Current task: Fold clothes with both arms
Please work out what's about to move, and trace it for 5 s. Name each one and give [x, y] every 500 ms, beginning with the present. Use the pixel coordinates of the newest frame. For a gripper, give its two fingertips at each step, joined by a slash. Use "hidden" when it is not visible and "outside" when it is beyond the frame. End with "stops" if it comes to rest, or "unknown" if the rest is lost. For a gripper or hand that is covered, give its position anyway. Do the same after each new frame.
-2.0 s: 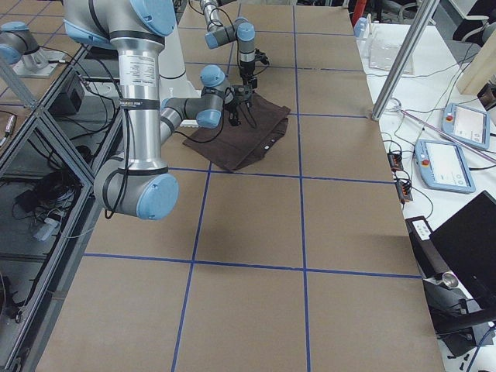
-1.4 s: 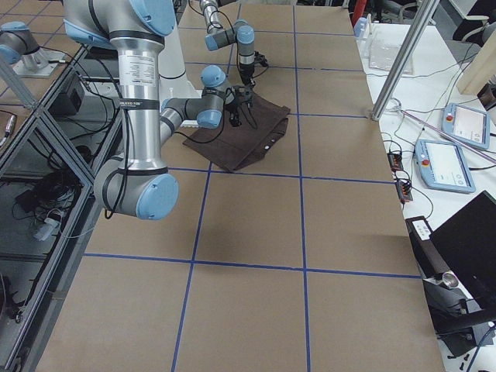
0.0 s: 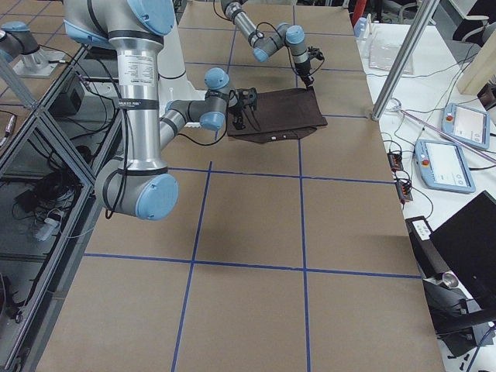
robot's left gripper: [309, 90]/[309, 90] [320, 90]/[323, 93] [321, 78]/[327, 84] [306, 61]/[310, 67] [301, 58]/[305, 64] [299, 60]/[303, 67] stops
robot's right gripper: [244, 109]/[244, 127] [246, 109]/[245, 126] [250, 108]/[249, 124] [248, 113]/[248, 125] [236, 120]/[238, 130] [234, 124]/[235, 134] [233, 126]/[236, 136] [235, 128]/[237, 137] [240, 135]/[242, 144] [243, 138]/[244, 148] [261, 122]/[263, 132]

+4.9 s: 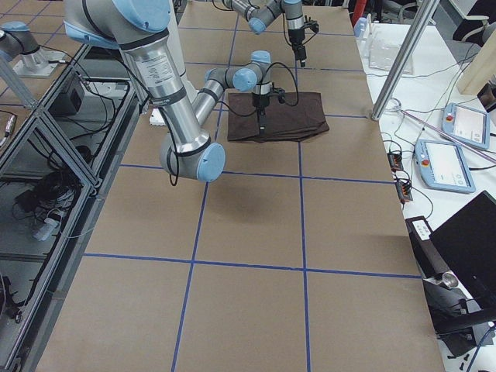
robot's left gripper: [297, 61]/[302, 67] [297, 61]/[302, 67] [297, 60]/[302, 66] [297, 60]/[302, 66] [297, 60]/[302, 66] [297, 59]/[301, 65] [275, 67]/[281, 71] [247, 83]/[256, 87] [235, 89]/[243, 94] [229, 91]/[238, 97] [229, 92]/[237, 97]
robot's right gripper: [258, 124]/[261, 134] [276, 121]/[279, 131] [277, 130]/[280, 139] [278, 132]/[281, 141] [285, 138]/[288, 148] [294, 132]/[298, 143] [289, 118]/[292, 131] [273, 108]/[274, 123] [270, 106]/[270, 120] stops

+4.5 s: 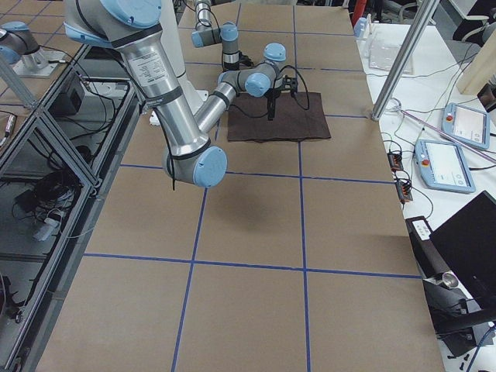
robot's left gripper: [229, 91]/[238, 97] [229, 92]/[237, 97] [230, 93]/[236, 98] [232, 96]/[232, 96] [229, 92]/[229, 93] stops
robot's right gripper: [270, 105]/[270, 120] [270, 105]/[270, 120] [270, 105]/[270, 119] [270, 105]/[270, 120] [264, 105]/[262, 119] [246, 109]/[239, 122] [239, 120]/[230, 132] [237, 125]/[228, 137] [234, 126]/[226, 138] stops

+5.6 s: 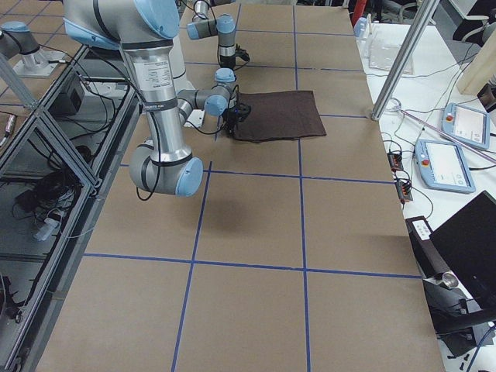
dark brown shirt: [274, 116] [268, 114] [262, 112] [261, 110] [266, 110] [272, 110] [279, 111] stops
robot's left gripper: [229, 90]/[229, 90] [229, 89]/[229, 89] [221, 84]/[221, 85] [211, 78]/[211, 79] [234, 76]/[234, 76] [261, 74]/[261, 74] [283, 79]/[283, 79] [302, 70]/[308, 76] [305, 54]/[311, 62] [310, 21]/[311, 29] outside
robot's right gripper: [232, 133]/[230, 135] [233, 128]/[233, 128] [228, 117]/[227, 118] [218, 111]/[218, 112] [245, 109]/[244, 110] [278, 110]/[278, 111] [295, 117]/[295, 118] [314, 112]/[308, 122] [328, 108]/[322, 123] [335, 148]/[337, 166] [308, 215]/[314, 240]

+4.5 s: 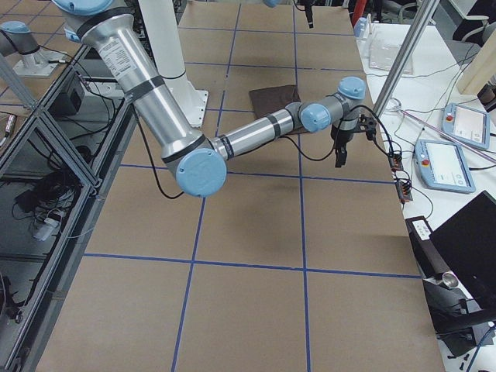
robot's left gripper: [310, 20]/[311, 28] outside outside outside outside stops
robot's right gripper: [335, 150]/[337, 168] [307, 217]/[313, 242] [289, 228]/[295, 255] [283, 232]/[288, 259] [283, 234]/[287, 261] [281, 239]/[283, 267] [269, 241]/[267, 269] [271, 236]/[269, 264] stops

